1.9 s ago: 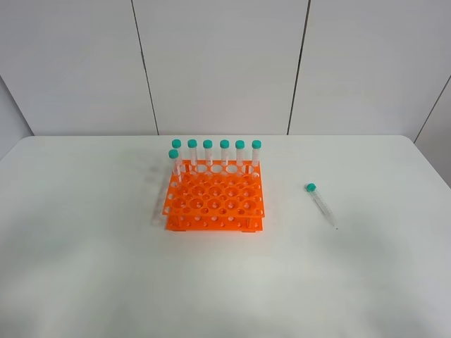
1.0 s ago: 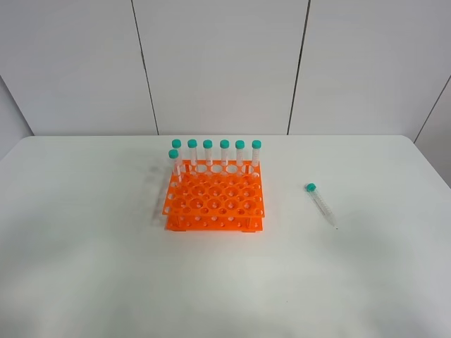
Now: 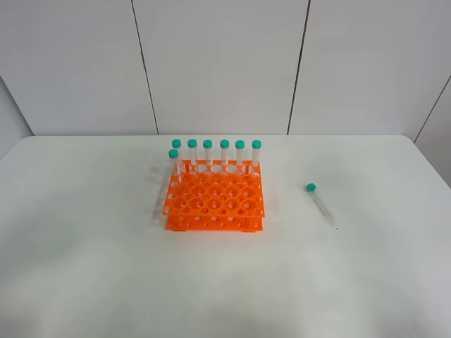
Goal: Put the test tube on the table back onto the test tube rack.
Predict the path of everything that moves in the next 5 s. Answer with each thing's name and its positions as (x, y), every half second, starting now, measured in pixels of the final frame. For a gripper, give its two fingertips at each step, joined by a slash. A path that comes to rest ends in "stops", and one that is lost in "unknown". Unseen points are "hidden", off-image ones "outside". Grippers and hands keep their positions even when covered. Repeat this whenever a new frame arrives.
right gripper: outside outside (381, 133)/(425, 131) (355, 166)/(393, 163) (337, 190)/(371, 187) (328, 205)/(360, 202) (325, 213)/(356, 210) (322, 218)/(352, 215) (320, 223)/(350, 220) stops

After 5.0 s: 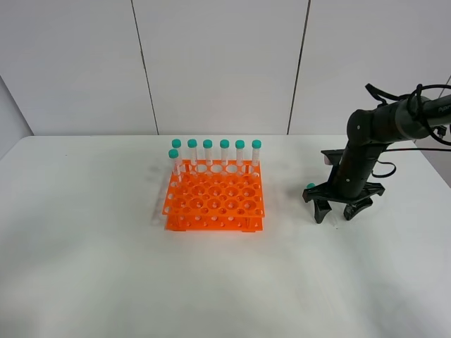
clear test tube with teal cap: (321, 204) (324, 204) (324, 203) (325, 173) (325, 148) (322, 128) (250, 109) (221, 103) (195, 115) (197, 130) (200, 155)
right gripper: (319, 223)/(347, 220) (328, 221)/(337, 220) (328, 220)/(337, 219) (328, 192)/(337, 191) (328, 167)/(337, 166) (326, 149)/(335, 147) (254, 134)/(264, 131) (224, 129)/(234, 126) (202, 142)/(214, 138) (202, 152)/(214, 148) (200, 181)/(212, 173)

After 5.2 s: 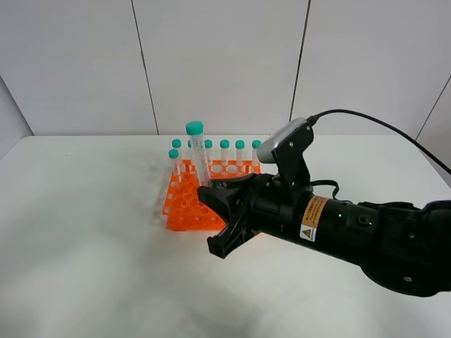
clear test tube with teal cap: (202, 165) (246, 181) (253, 189) (254, 191) (256, 189) (259, 186) stops
right gripper: (199, 192)/(211, 184) (241, 210)/(254, 200) (248, 217)/(260, 206) (249, 218)/(261, 208) (251, 216)/(263, 207) (254, 213)/(266, 204) (255, 211)/(267, 202) (257, 213)/(269, 204) (258, 214)/(269, 205) (258, 214)/(269, 205) (257, 210)/(269, 201)
left gripper: outside outside outside outside outside outside outside (75, 187)/(85, 300) (149, 144)/(174, 241) (212, 129)/(256, 193) (235, 105)/(288, 140)

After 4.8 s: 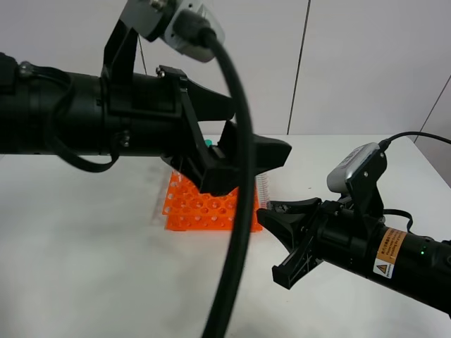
clear test tube with teal cap: (262, 188) (263, 177) (267, 162) (270, 153) (273, 149) (274, 146) stops
right gripper: (258, 214)/(269, 205) (256, 203)/(269, 194) (257, 192)/(269, 183) (258, 185)/(271, 177) (260, 181)/(272, 173) (260, 179)/(273, 172) (261, 179)/(273, 171) (261, 178)/(273, 170) (261, 177)/(274, 169) (262, 175)/(275, 167) (258, 176)/(285, 161)
left gripper: (235, 108)/(290, 154) (236, 99)/(284, 115) (238, 99)/(286, 112) (243, 100)/(293, 114) (252, 103)/(303, 122) (262, 106)/(312, 129) (265, 101)/(313, 121) (273, 102)/(307, 115) (281, 106)/(299, 112) (283, 106)/(297, 111) (282, 106)/(295, 110)

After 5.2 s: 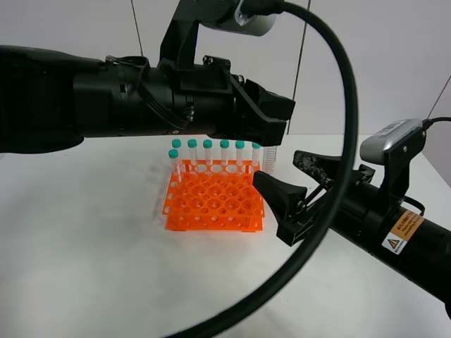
right gripper: (254, 177)/(295, 156) (269, 196)/(310, 176) (294, 196)/(336, 182) (318, 199)/(360, 190) (335, 206)/(376, 198) (337, 217)/(376, 209) (347, 216)/(371, 223) (363, 205)/(373, 229) (366, 199)/(376, 211) (348, 200)/(361, 184) (375, 213)/(400, 214)
left gripper: (280, 105)/(294, 109) (275, 103)/(287, 107) (273, 102)/(286, 107) (272, 101)/(285, 106) (273, 102)/(285, 107) (275, 103)/(288, 107) (276, 104)/(289, 108) (276, 104)/(290, 108) stops

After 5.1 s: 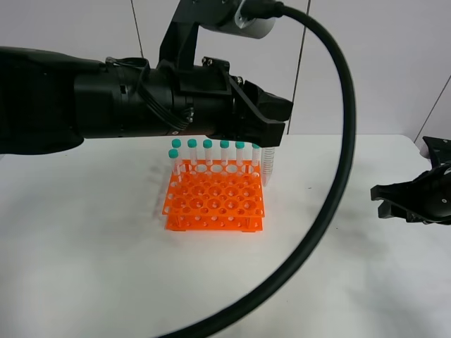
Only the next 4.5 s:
clear test tube with teal cap: (269, 145) (268, 145) (268, 145) (268, 145) (268, 145) (268, 146) (262, 157) (260, 158) (261, 153) (260, 143)
right gripper: (379, 215)/(407, 218) (388, 220)/(417, 223) (415, 230)/(437, 232) (442, 237)/(450, 240) outside outside outside outside outside outside
left gripper: (278, 106)/(292, 111) (278, 107)/(292, 111) (278, 107)/(292, 111) (278, 107)/(292, 111) (278, 107)/(292, 111) (278, 108)/(292, 112) (271, 122)/(285, 129) (269, 125)/(284, 132) (271, 120)/(285, 128) (270, 107)/(285, 114)

